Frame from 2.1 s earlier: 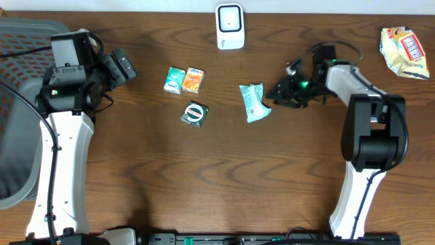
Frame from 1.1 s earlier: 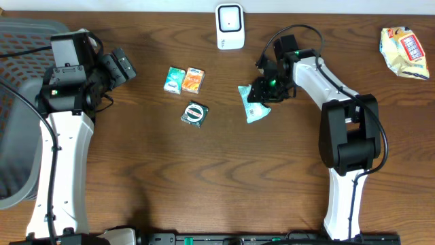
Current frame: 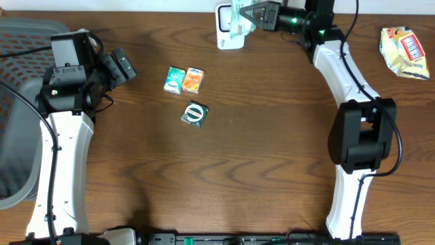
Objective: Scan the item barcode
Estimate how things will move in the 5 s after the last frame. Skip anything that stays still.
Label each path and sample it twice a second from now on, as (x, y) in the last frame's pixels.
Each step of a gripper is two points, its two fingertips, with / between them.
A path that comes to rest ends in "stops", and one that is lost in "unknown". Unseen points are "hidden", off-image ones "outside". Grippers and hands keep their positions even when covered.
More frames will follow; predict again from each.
light teal wipes packet: (241, 16) (224, 24) (226, 34) (248, 69) (263, 89) (261, 102) (252, 103) (254, 102) (256, 100) (260, 96) (266, 89)
robot's right gripper: (243, 12)/(243, 12) (224, 25)/(224, 25) (225, 36)/(225, 36) (242, 67)/(242, 67) (273, 84)/(275, 83) (258, 99)/(268, 95) (260, 92)/(260, 92) (259, 91)/(266, 88) (261, 84)/(278, 85) (257, 100)/(261, 101) (264, 87)/(264, 87)

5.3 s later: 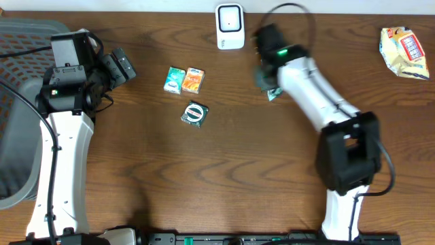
light teal wipes packet: (269, 84) (255, 92) (254, 96) (258, 100) (249, 67) (235, 30) (235, 9) (297, 11) (365, 41) (370, 46) (370, 48)
robot's right gripper: (272, 79)/(272, 79) (252, 104)/(259, 99) (233, 95)/(250, 86) (253, 104)/(268, 95) (254, 80)/(255, 80) (233, 2)/(235, 2) (228, 11)/(229, 10) (300, 19)/(302, 19) (357, 49)/(387, 53) (287, 47)/(308, 51) (209, 86)/(230, 83)

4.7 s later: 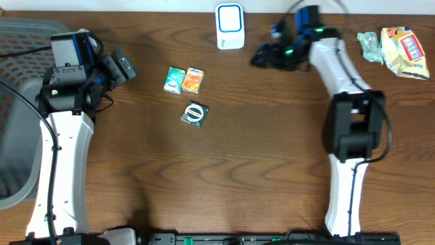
dark green box with round white label: (194, 114) (194, 114) hidden (192, 116) (192, 116) (200, 107) (221, 73) (237, 46) (235, 46) (235, 49) hidden
robot's right gripper: (246, 64)/(264, 66) (192, 105)/(215, 98) (185, 130)/(203, 109) (189, 130)/(202, 109) (192, 127)/(201, 113) (201, 114)/(211, 103) (224, 66)/(230, 63) (240, 52)/(239, 52) (238, 53)/(238, 53) (235, 55)/(240, 55) (242, 24)/(259, 17)

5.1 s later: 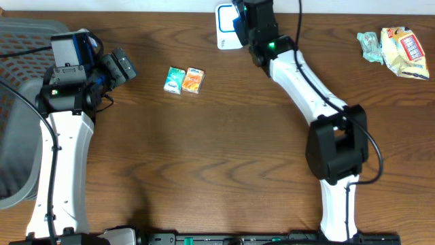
dark green box with round white label: hidden (235, 8) (235, 11) hidden hidden hidden (386, 55) stops
orange tissue pack: (193, 80) (193, 80) (193, 80) (193, 80) (193, 80) (193, 80) (193, 80) (193, 80) (201, 76) (208, 73) (216, 69)
robot's right gripper: (242, 14)/(257, 6) (238, 16)/(248, 4) (239, 20)/(247, 7) (269, 16)/(279, 6) (365, 51)/(395, 44) (348, 47)/(380, 43) (243, 31)/(267, 23) (199, 67)/(217, 70) (186, 77)/(199, 83) (195, 83)/(195, 83) (220, 70)/(220, 70)

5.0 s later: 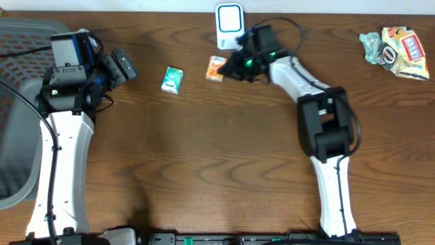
orange tissue pack: (216, 69) (237, 49) (249, 45) (252, 42) (237, 39) (236, 42) (232, 63) hidden hidden hidden (400, 56)
robot's right gripper: (220, 70)/(220, 70) (241, 52)/(241, 52) (258, 45)/(258, 45) (251, 49)/(251, 49) (241, 40)/(241, 40) (238, 40)/(238, 40) (244, 59)/(244, 59) (248, 5)/(248, 5) (245, 9)/(245, 9) (331, 11)/(331, 11) (389, 43)/(424, 43)

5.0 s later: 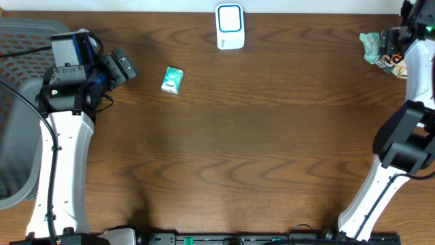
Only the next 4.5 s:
teal tissue pack: (173, 80) (173, 80) (173, 80) (173, 80) (173, 80) (180, 79) (195, 78) (197, 79) (198, 80) (210, 82)
robot's right gripper: (389, 43)/(424, 43) (315, 27)/(334, 26) (212, 39)/(237, 37) (173, 64)/(196, 67) (167, 78)/(184, 83) (176, 84)/(176, 84) (205, 89)/(205, 89) (209, 75)/(213, 75) (196, 71)/(196, 71) (216, 82)/(216, 82)

